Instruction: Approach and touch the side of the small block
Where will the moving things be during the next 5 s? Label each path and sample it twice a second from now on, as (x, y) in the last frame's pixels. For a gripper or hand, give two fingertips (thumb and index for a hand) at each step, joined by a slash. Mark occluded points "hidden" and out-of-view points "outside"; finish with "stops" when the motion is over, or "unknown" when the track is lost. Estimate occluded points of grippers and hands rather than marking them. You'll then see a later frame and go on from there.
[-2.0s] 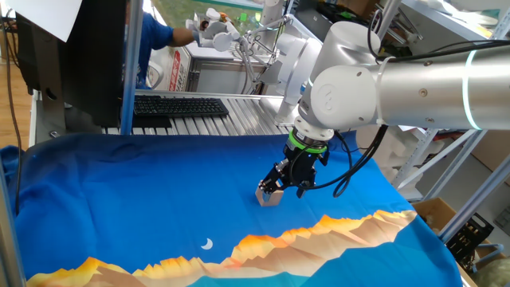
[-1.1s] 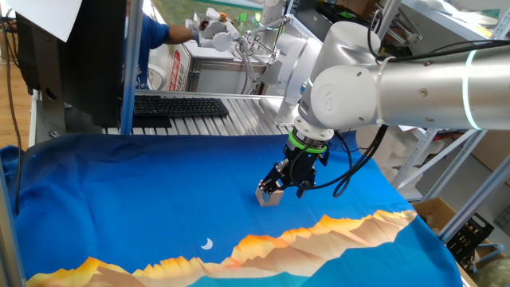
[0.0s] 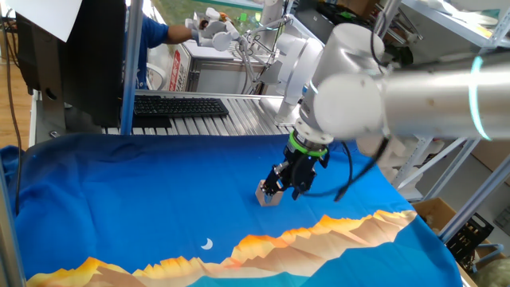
black robot gripper: (265, 201)/(269, 203) (273, 203)/(277, 205) (276, 203)/(280, 204) (278, 203)/(281, 204) (278, 202)/(281, 203) (275, 189)/(278, 191) (276, 175)/(279, 176) (277, 172)/(280, 173) stops
human hand, white glove on the right: (199, 42)/(204, 26) (199, 42)/(204, 26) (199, 42)/(204, 26) (199, 42)/(204, 26) (199, 41)/(204, 26) (200, 35)/(204, 20) (201, 30)/(206, 15) (202, 30)/(207, 14) (204, 27)/(209, 11) (207, 23)/(212, 8) (210, 19)/(214, 4)

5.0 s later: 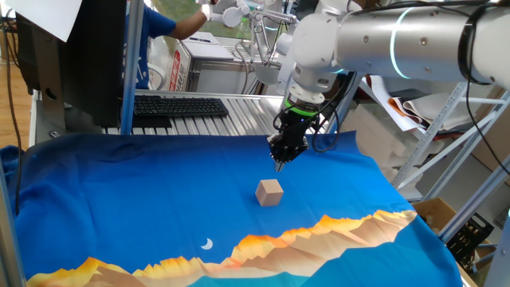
black robot gripper: (276, 171)/(279, 171) (277, 172)/(280, 173) (279, 177)/(282, 179) (272, 190)/(275, 191) (272, 195)/(275, 196) (271, 197)/(274, 199) (270, 199)/(273, 201) (271, 198)/(273, 201) (270, 198)/(271, 201) (265, 191)/(266, 195) (269, 193)/(271, 196)
human hand, white glove on the right: (210, 19)/(214, 4) (212, 21)/(217, 5) (214, 28)/(218, 13) (211, 37)/(216, 22) (210, 41)/(216, 26) (211, 43)/(217, 28) (212, 45)/(218, 32) (212, 47)/(218, 34) (212, 48)/(218, 36) (212, 45)/(218, 31) (212, 41)/(218, 27)

